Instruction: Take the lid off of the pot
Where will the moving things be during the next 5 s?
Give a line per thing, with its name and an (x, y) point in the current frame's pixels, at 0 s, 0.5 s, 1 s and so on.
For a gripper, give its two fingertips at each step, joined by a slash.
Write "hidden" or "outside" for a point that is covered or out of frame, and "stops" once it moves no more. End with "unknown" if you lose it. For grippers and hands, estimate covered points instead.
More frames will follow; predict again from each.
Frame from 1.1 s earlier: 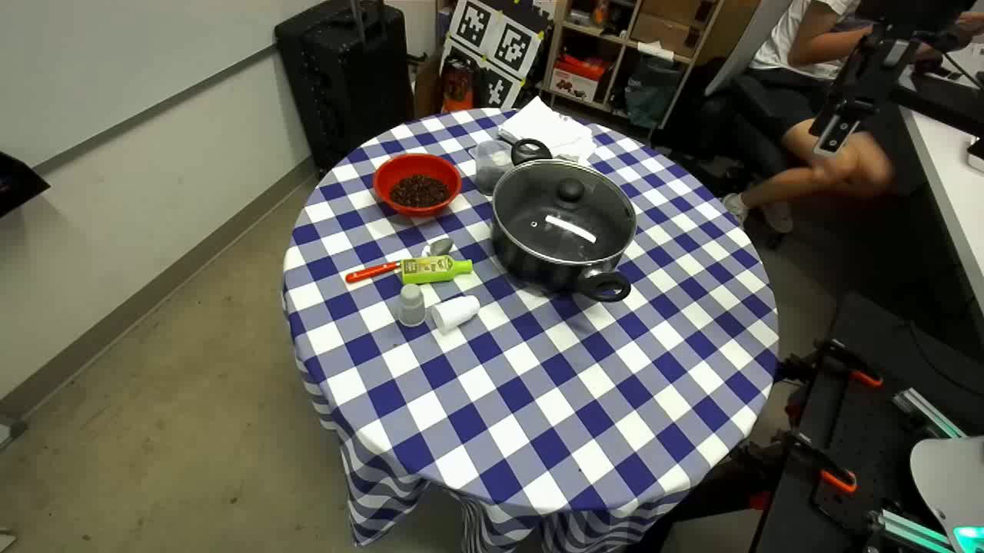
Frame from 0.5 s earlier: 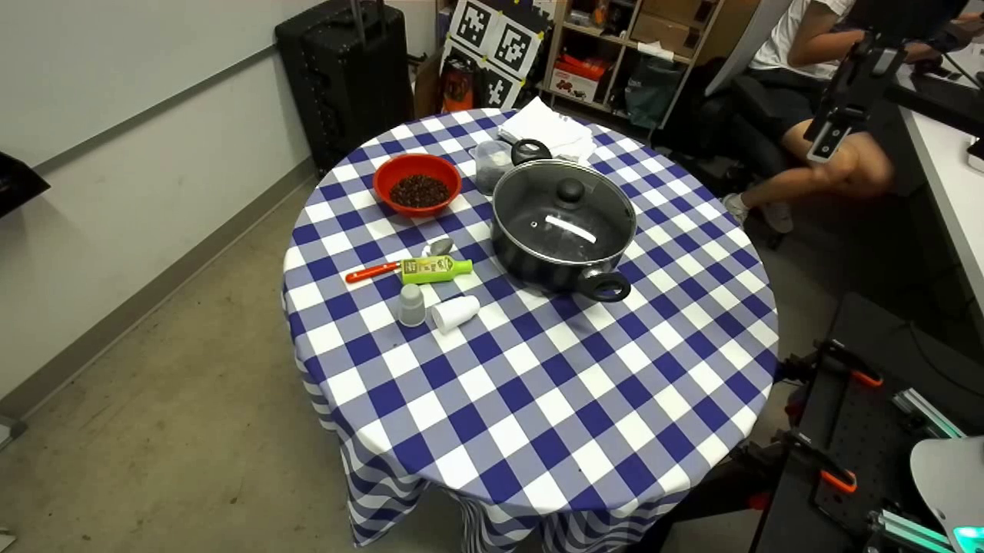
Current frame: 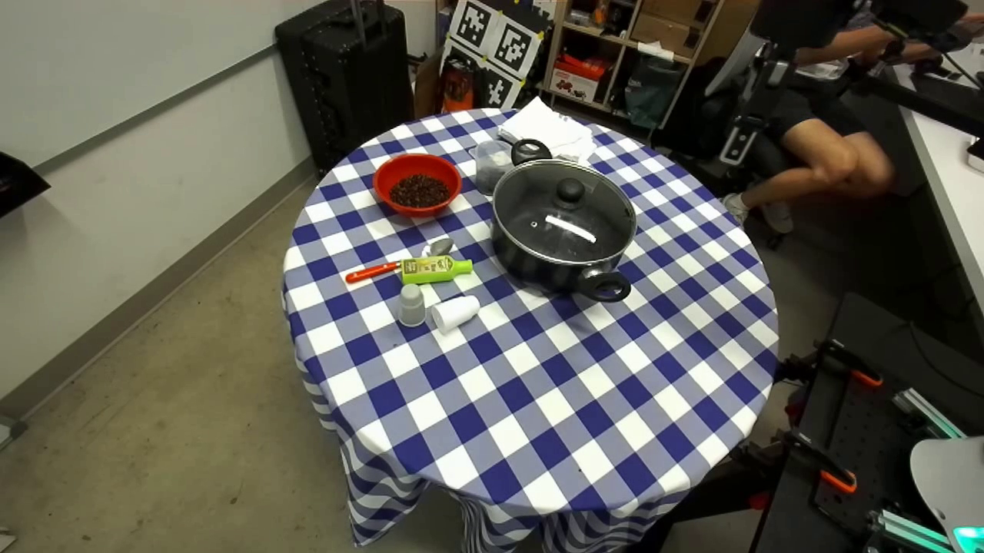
gripper: (732, 136)/(728, 161) (650, 124)/(633, 147) (615, 138)/(593, 163) (598, 153)/(574, 178) (592, 172)/(567, 198) (589, 183)/(565, 208) (589, 184)/(565, 209) (587, 185)/(563, 208) (586, 184)/(561, 206) stops

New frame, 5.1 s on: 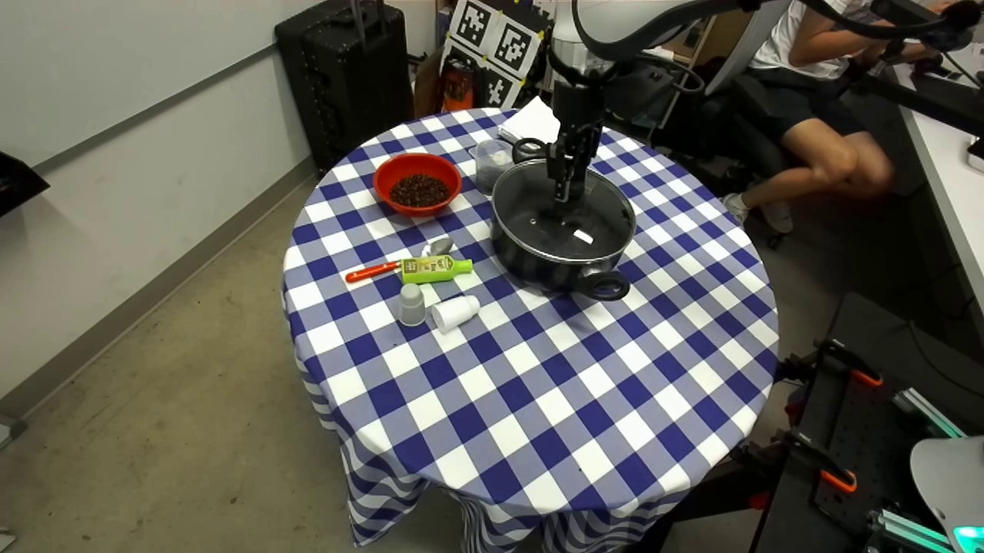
glass pot lid: (563, 210) (566, 206) (589, 148) (639, 147) (700, 203) (726, 251) (724, 276) (712, 273) (699, 268) (688, 269) (685, 269)
gripper: (579, 186)/(563, 199) (577, 184)/(563, 195) (597, 125)/(581, 135) (687, 76)/(670, 82) (738, 169)/(721, 170) (745, 239)/(726, 238) (743, 260)/(722, 260) (728, 257)/(706, 258) (714, 248)/(693, 249) (704, 255)/(683, 255) (706, 254)/(677, 254)

